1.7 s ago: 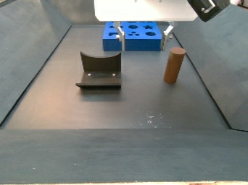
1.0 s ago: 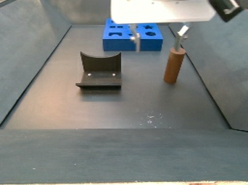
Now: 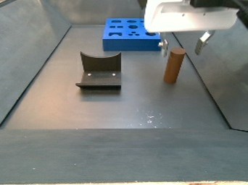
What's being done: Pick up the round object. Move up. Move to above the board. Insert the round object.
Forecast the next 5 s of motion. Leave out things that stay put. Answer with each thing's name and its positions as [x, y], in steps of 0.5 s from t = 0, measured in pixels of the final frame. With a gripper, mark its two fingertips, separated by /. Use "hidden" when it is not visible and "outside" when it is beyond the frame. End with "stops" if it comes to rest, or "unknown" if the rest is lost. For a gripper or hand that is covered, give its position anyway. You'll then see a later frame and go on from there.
brown cylinder: [174, 65] [174, 65] [174, 65] [173, 65] [172, 65] [171, 65] [170, 65] stops
gripper: [165, 56]/[194, 54] [164, 59]/[192, 57] [157, 61]/[185, 59] [165, 61]/[178, 60] [164, 61]/[177, 60] stops

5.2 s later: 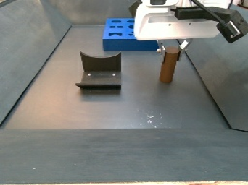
brown cylinder: [169, 65] [169, 64] [169, 52] [173, 34] [176, 19] [178, 6] [167, 3] [153, 5] [145, 6] [137, 7] [135, 10]
gripper: [163, 60]/[176, 60] [162, 60]/[175, 59] [163, 45]/[177, 45] [166, 24]/[182, 24] outside outside outside outside outside outside [130, 4]/[140, 4]

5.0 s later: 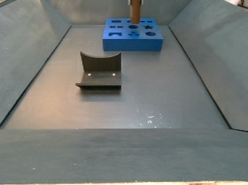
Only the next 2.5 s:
brown cylinder: [135, 10] [132, 13] [133, 14] [134, 16] [135, 20] [135, 23]
gripper: [130, 4]/[140, 4] [127, 9]/[136, 9] [128, 9]/[137, 9] [130, 12]/[139, 11] [131, 16]/[140, 16] [131, 20]/[139, 20]

